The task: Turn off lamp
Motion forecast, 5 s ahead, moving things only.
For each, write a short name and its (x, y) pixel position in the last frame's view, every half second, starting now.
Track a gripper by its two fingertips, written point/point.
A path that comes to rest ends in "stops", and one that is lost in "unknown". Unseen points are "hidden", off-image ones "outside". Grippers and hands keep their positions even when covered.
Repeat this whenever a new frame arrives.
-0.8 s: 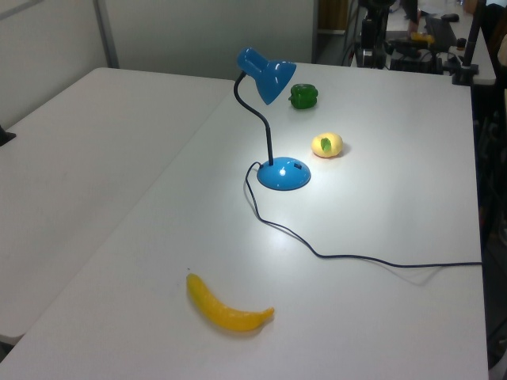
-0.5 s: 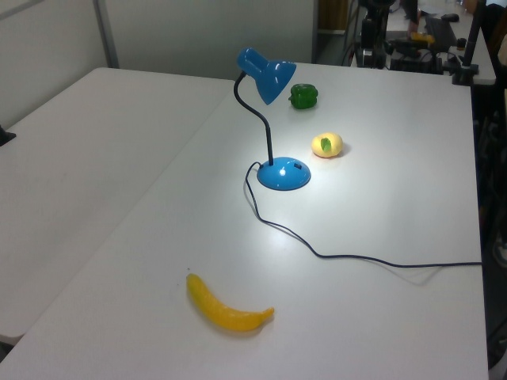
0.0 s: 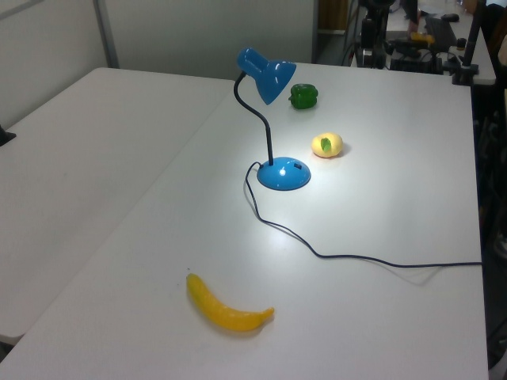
robot gripper: (368, 66)/(368, 63) (367, 67)/(367, 64) (369, 67)/(369, 64) (364, 71)/(364, 69) (353, 93)/(353, 91) (341, 122)/(341, 120) (333, 141)/(333, 139) (319, 150)/(320, 147) (309, 157)/(310, 155) (303, 163)/(303, 161) (300, 167)/(300, 165)

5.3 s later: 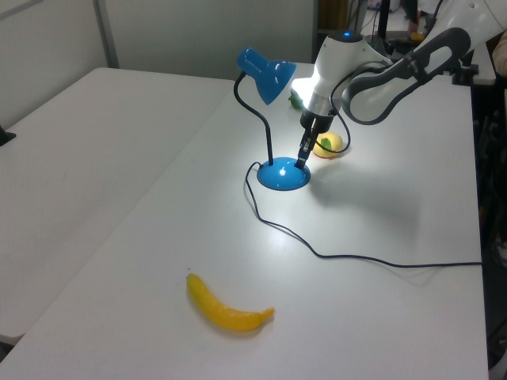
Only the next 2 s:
robot gripper: (299, 168)/(299, 165) (304, 170)/(305, 167) (314, 173)/(315, 170) (338, 156)/(338, 154) (359, 113)/(359, 110)

